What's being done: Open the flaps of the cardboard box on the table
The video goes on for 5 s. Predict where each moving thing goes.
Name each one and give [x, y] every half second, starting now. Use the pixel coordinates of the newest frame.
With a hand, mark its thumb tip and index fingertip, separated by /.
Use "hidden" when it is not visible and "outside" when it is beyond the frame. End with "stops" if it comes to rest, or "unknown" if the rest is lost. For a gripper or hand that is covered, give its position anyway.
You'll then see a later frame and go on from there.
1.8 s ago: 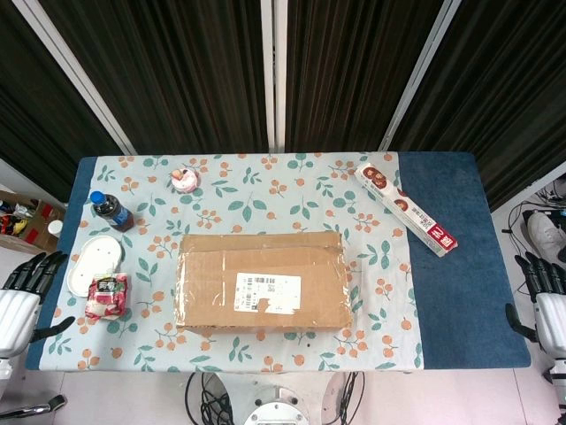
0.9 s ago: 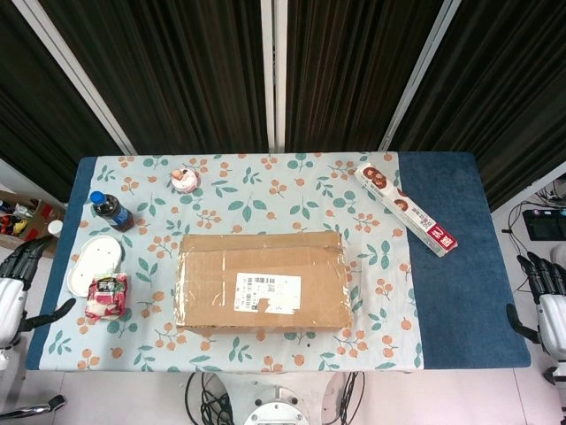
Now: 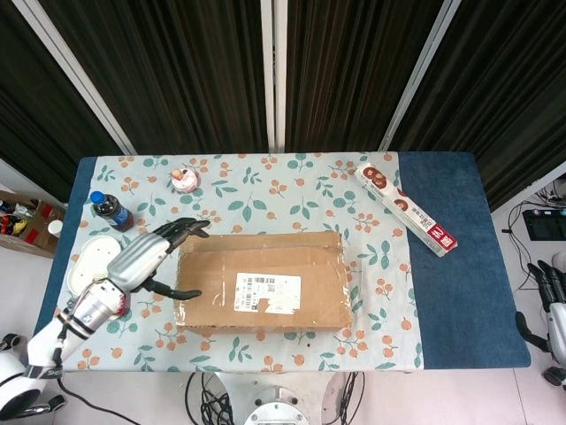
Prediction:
brown cardboard box: [263, 282] [263, 282] [263, 283] [263, 283] [264, 286] [263, 293] [263, 294] [263, 294] [263, 294] [263, 294] [260, 287]
left robot hand: [201, 293]/[209, 236] [215, 283]/[215, 238] [213, 291]/[212, 247] [210, 303]/[210, 257] [195, 362]/[211, 320] [181, 355]/[203, 293] [199, 324]/[207, 252] [231, 314]/[238, 243] [254, 312]/[265, 245] [262, 312]/[278, 249] [258, 305]/[277, 245]
right robot hand: [518, 313]/[529, 264] [524, 313]/[536, 264] [522, 311]/[534, 263] [520, 310]/[532, 262] [517, 310]/[529, 261] [520, 305]/[532, 257] [538, 275]/[559, 234] [542, 262]/[564, 224] [545, 260]/[564, 224] [549, 263]/[564, 226] [549, 264]/[564, 227]

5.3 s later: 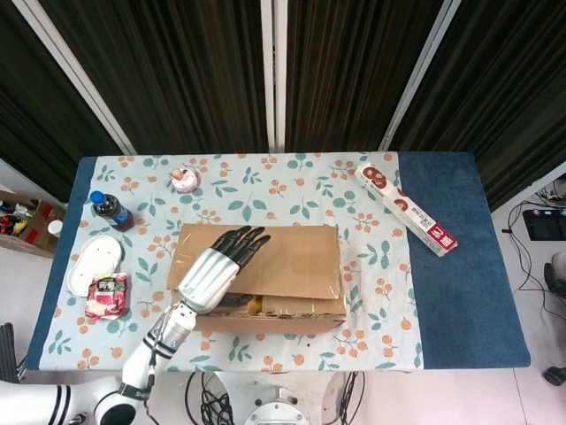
left robot hand: [254, 296]/[270, 237] [220, 255]/[227, 193] [203, 200]/[197, 139] [172, 202]/[160, 136] [109, 259]/[84, 192] [62, 294]/[26, 230] [48, 298]/[9, 233] [41, 301]/[2, 239] [36, 303]/[0, 242] stops
right robot hand: [548, 264]/[564, 227] [550, 262]/[564, 226] [548, 260]/[564, 223] [530, 257]/[546, 211] [468, 247]/[466, 196] [379, 250]/[355, 221] [316, 269]/[294, 268] [293, 278]/[271, 276] [283, 281]/[256, 277] [279, 282]/[256, 280] [279, 279]/[261, 278]

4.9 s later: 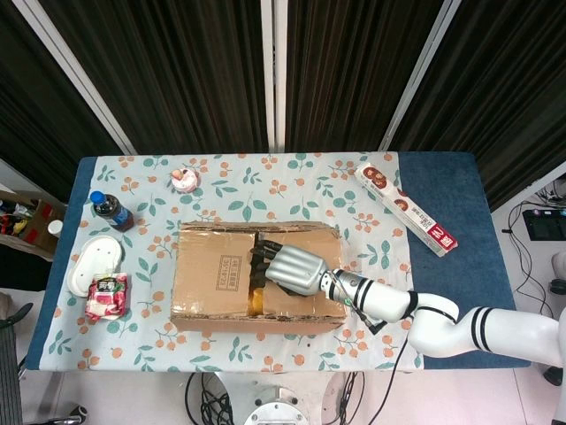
brown cardboard box: [258, 278] [270, 277] [272, 277] [280, 274] [288, 275] [274, 277] [274, 277] [274, 277] [272, 275] [272, 275] [256, 274]
left robot hand: [32, 305]/[0, 243] [35, 301]/[0, 239] [44, 297]/[3, 235] [62, 296]/[23, 230] [72, 298]/[34, 231] [64, 305]/[24, 239] [55, 306]/[12, 243] [51, 303]/[9, 241] [43, 303]/[2, 242] [36, 306]/[1, 245] [29, 309]/[0, 248]
right robot hand: [277, 282]/[257, 281] [290, 267]/[277, 269] [337, 259]/[320, 259] [393, 269]/[369, 269] [465, 280]/[434, 274] [380, 251]/[349, 210] [296, 267]/[249, 220] [275, 277]/[228, 236] [249, 265]/[209, 220] [206, 255]/[161, 206] [171, 253]/[123, 202]

